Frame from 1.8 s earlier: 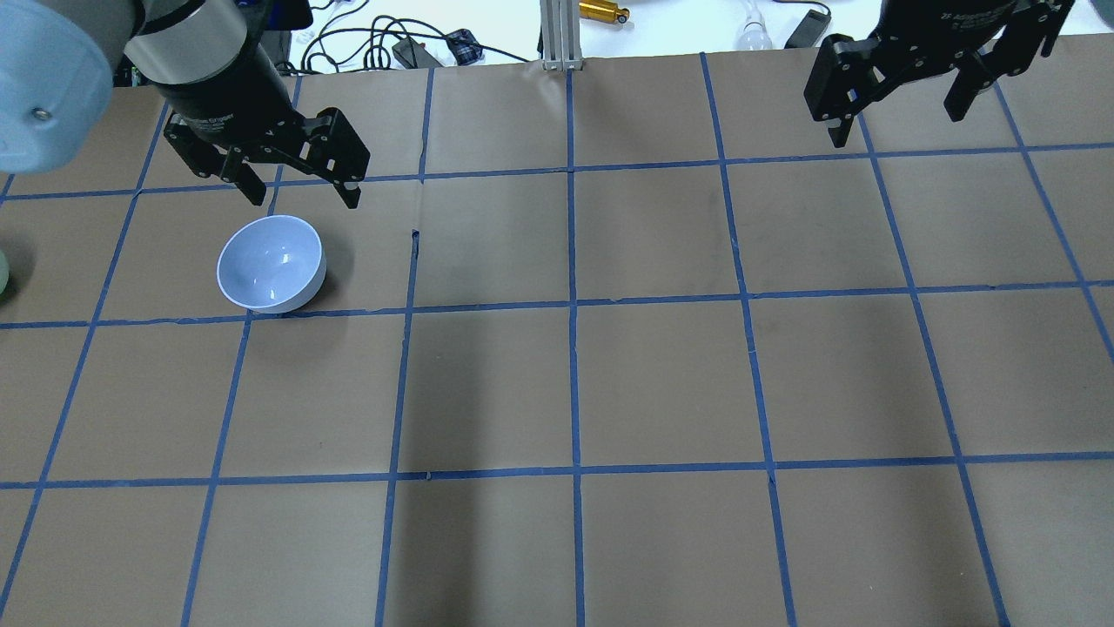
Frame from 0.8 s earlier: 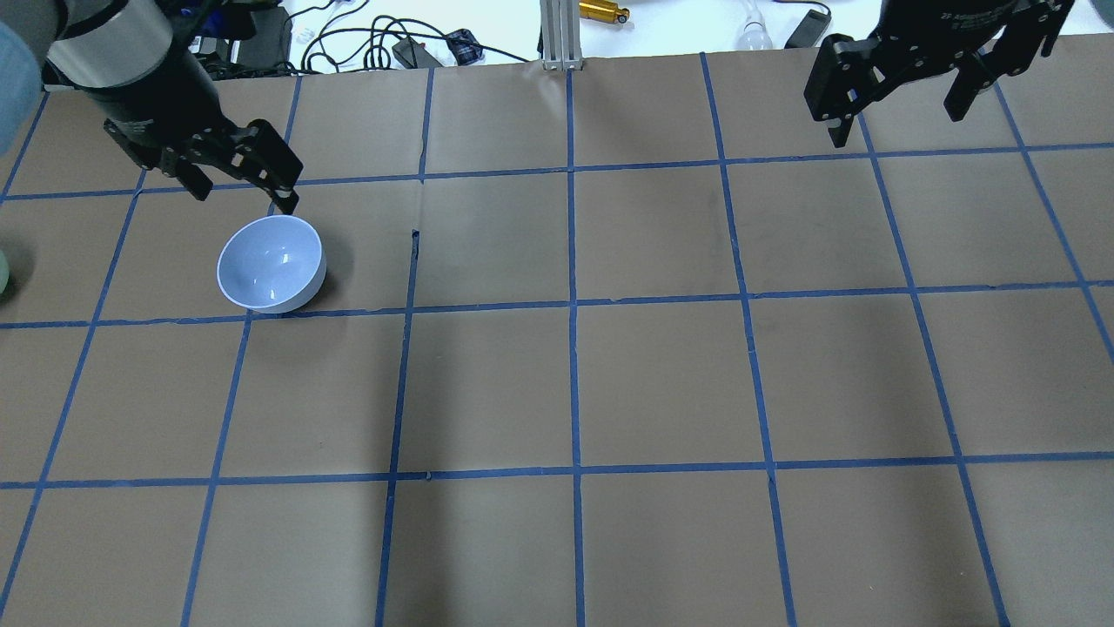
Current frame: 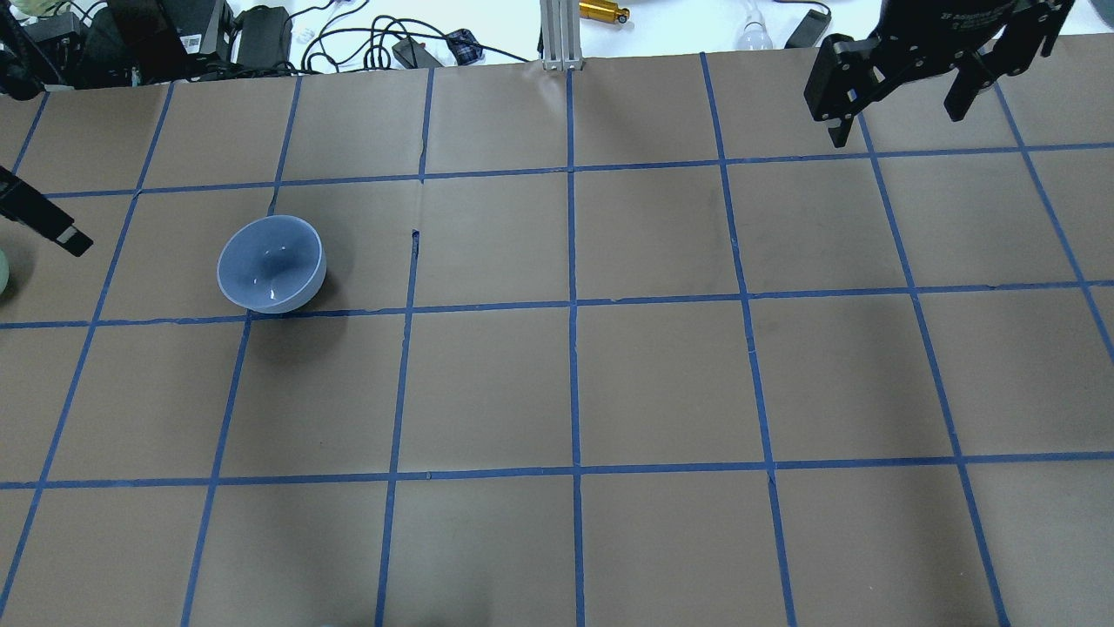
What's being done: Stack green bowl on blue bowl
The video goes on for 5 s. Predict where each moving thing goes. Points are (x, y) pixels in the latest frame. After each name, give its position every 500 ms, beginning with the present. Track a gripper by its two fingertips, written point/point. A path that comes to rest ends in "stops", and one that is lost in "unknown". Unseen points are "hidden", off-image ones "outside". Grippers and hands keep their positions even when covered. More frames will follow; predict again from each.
robot's left gripper: (34, 219)/(87, 248) outside outside outside outside outside outside outside outside outside outside

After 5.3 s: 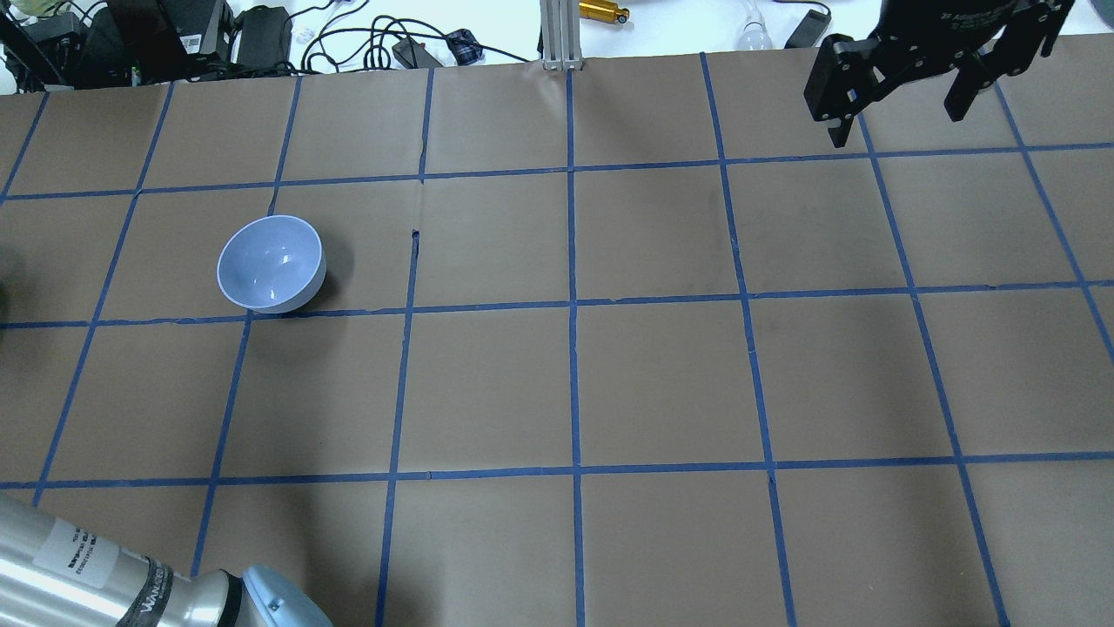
green bowl: hidden (0, 247) (61, 202) (163, 187) (213, 209) (246, 225) (250, 233) (261, 258) stops
robot's left gripper: outside outside (42, 249)/(41, 252) (144, 236)/(143, 239) (213, 267)/(212, 270) (234, 275)/(233, 278) (235, 275)/(234, 279) (234, 255)/(228, 299) (223, 211)/(227, 276) (224, 158)/(252, 217) (235, 168)/(296, 204)

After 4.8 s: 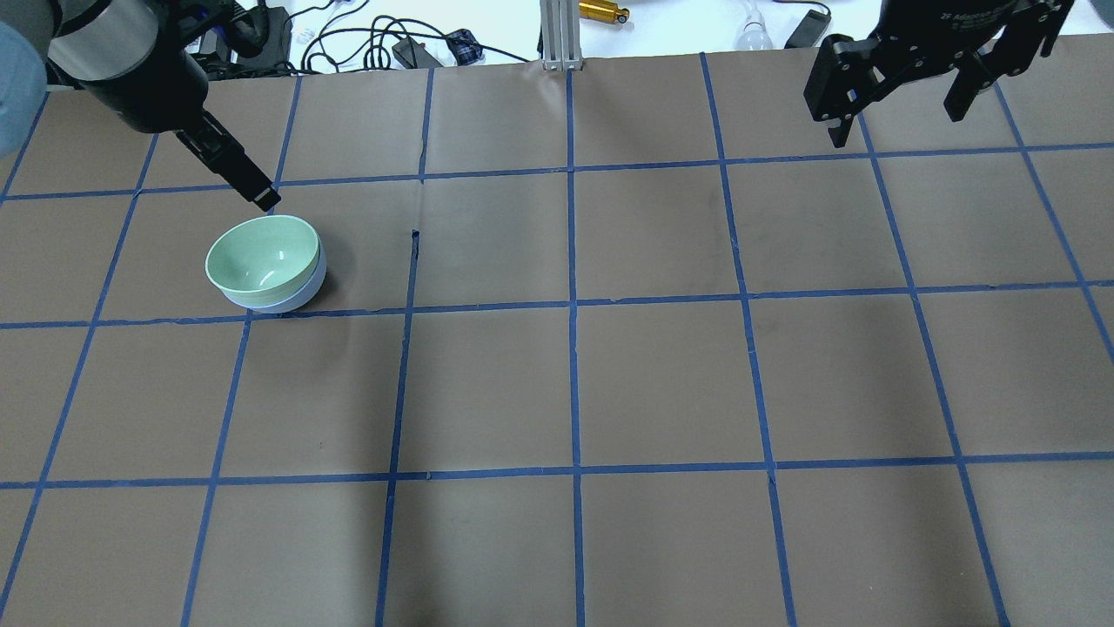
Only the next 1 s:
robot's left gripper: (227, 155)/(274, 202) (250, 195)/(326, 213) (251, 228)/(339, 230)

